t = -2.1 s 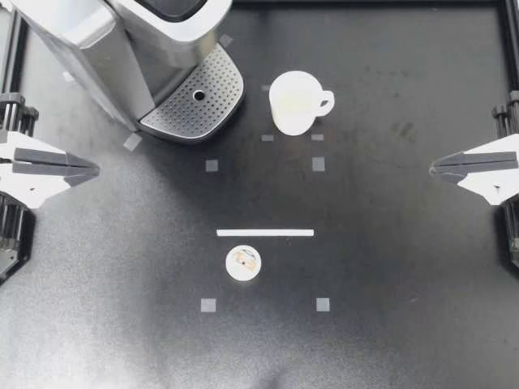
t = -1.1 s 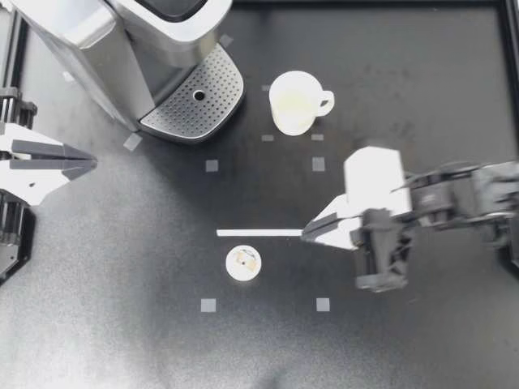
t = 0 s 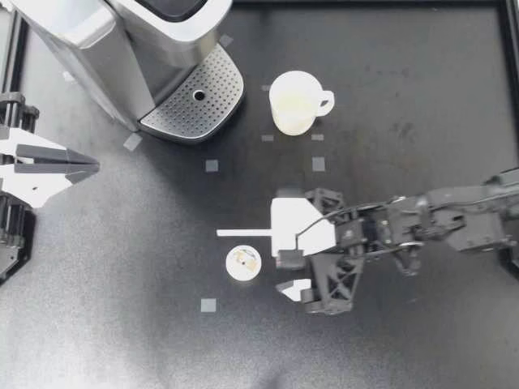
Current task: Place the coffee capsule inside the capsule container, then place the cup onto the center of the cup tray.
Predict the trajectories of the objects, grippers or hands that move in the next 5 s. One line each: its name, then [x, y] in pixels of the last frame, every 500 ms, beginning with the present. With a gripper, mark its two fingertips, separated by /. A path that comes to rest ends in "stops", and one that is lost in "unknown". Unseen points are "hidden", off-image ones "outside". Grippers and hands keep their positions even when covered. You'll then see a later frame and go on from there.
white coffee capsule: [243, 263] [243, 263] [243, 263] [243, 263] [243, 263] [246, 259] [262, 246] [286, 234] [310, 220] [337, 200] [341, 195]
robot's left gripper: [92, 165]/[92, 173] [90, 165]/[90, 173] [90, 165]/[90, 173] [90, 165]/[89, 173] [90, 165]/[89, 173] [98, 167]/[97, 175] [183, 124]/[183, 132] [221, 129]/[222, 136] [266, 140]/[267, 146] [231, 97]/[233, 104] [226, 56]/[227, 61]
robot's right gripper: [281, 296]/[280, 234] [269, 294]/[265, 231] [259, 290]/[255, 229] [245, 292]/[242, 231] [242, 289]/[240, 236] [241, 279]/[240, 242] [263, 265]/[263, 224] [290, 253]/[286, 208] [321, 243]/[316, 198] [349, 221]/[347, 175] [352, 216]/[350, 171]

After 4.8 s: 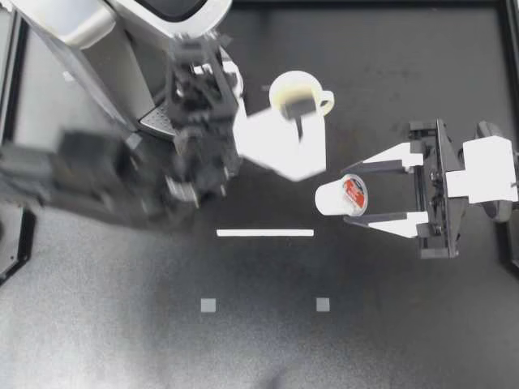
white coffee capsule: [341, 195] [341, 195] [341, 195] [341, 195] [341, 195] [341, 194] [341, 193] [337, 191] [317, 124] [275, 36] [231, 4]
silver and black coffee machine lid: [170, 10] [170, 10] [170, 10] [168, 6] [164, 5] [159, 4] [154, 2] [145, 1] stops
robot's left gripper: [231, 62]/[233, 69] [220, 50]/[221, 55] [216, 45]/[216, 49] [211, 31]/[212, 35] outside outside outside outside outside outside outside
robot's right gripper: [351, 216]/[349, 171] [352, 216]/[350, 171] [351, 216]/[350, 170] [351, 216]/[350, 170] [351, 215]/[350, 169] [351, 215]/[349, 169] [351, 214]/[349, 168] [348, 212]/[346, 165] [335, 168]/[338, 118] [279, 41]/outside [229, 14]/outside

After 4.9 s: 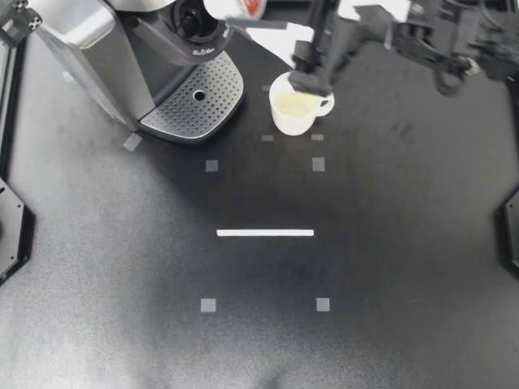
white coffee capsule: [234, 2] [217, 8] [205, 15] [199, 16] [199, 17] [199, 17] hidden hidden hidden hidden hidden
silver and black coffee machine lid: [141, 1] [141, 1] [141, 1] [141, 1] [141, 1] [141, 1] [145, 1] [149, 1] [152, 1] [168, 6] [170, 9]
robot's left gripper: outside outside outside outside outside outside outside outside outside [179, 4]/[183, 9] outside
robot's right gripper: [234, 18]/outside [216, 24]/outside [203, 34]/outside [193, 44]/outside [217, 48]/outside [257, 56]/outside [280, 60]/[299, 2] [289, 68]/[307, 8] [295, 73]/[313, 13] [304, 78]/[321, 17] [305, 102]/[318, 44]

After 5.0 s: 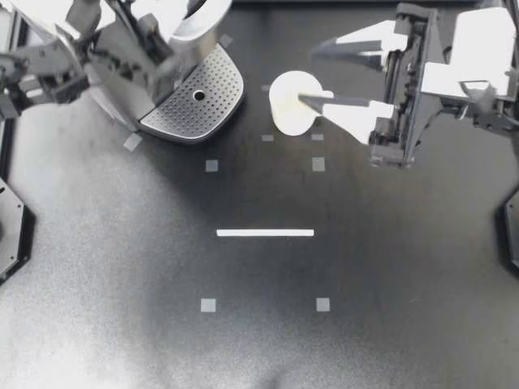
white cup with handle: [298, 103] [298, 103] [298, 103] [298, 103] [298, 103] [298, 103] [298, 103] [298, 103] [285, 98] [273, 92] [253, 87]
robot's left gripper: outside [156, 1]/[161, 7] [143, 17]/[147, 23] [131, 18]/[135, 25] [135, 21]/[139, 28] [129, 23]/[133, 30] [129, 24]/[133, 31] [130, 24]/[133, 31] [130, 24]/[133, 31] [130, 24]/[133, 31] [118, 24]/[121, 31]
robot's right gripper: [305, 102]/[318, 44] [336, 106]/[340, 54] [347, 91]/[347, 44] [337, 112]/[339, 72] [332, 115]/[334, 76] [328, 114]/[330, 76] [328, 119]/[331, 83] [328, 108]/[329, 95] [326, 105]/[326, 97] [314, 96]/[315, 89] [277, 85]/[278, 77]

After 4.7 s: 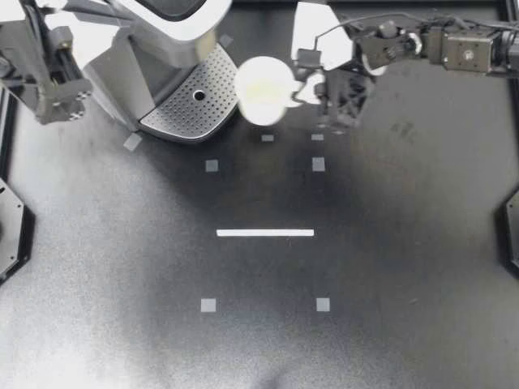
white cup with handle: [268, 90] [243, 86] [218, 81] [206, 80] [203, 78] stops
robot's left gripper: [128, 23]/[131, 30] [112, 27]/[115, 33] [102, 29]/[105, 35] [102, 29]/[105, 35] [102, 29]/[105, 36] [109, 30]/[112, 37] outside outside outside outside outside
robot's right gripper: [297, 95]/[298, 88] [264, 84]/[265, 77] [243, 85]/[244, 78] [234, 83]/[235, 76] [233, 85]/[234, 71] [238, 92]/[243, 58] [274, 84]/[283, 50] [280, 95]/[284, 79] [281, 101]/[286, 86] [283, 105]/[287, 90] [283, 105]/[288, 90]

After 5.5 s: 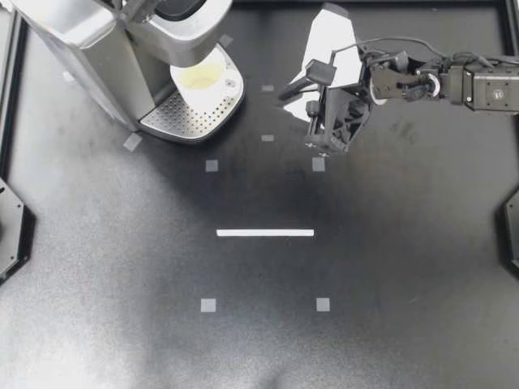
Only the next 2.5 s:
robot's right gripper: [281, 108]/[286, 93] [280, 102]/[285, 87] [280, 101]/[285, 86] [282, 103]/[286, 88] [282, 103]/[286, 88] [286, 92]/[291, 76]

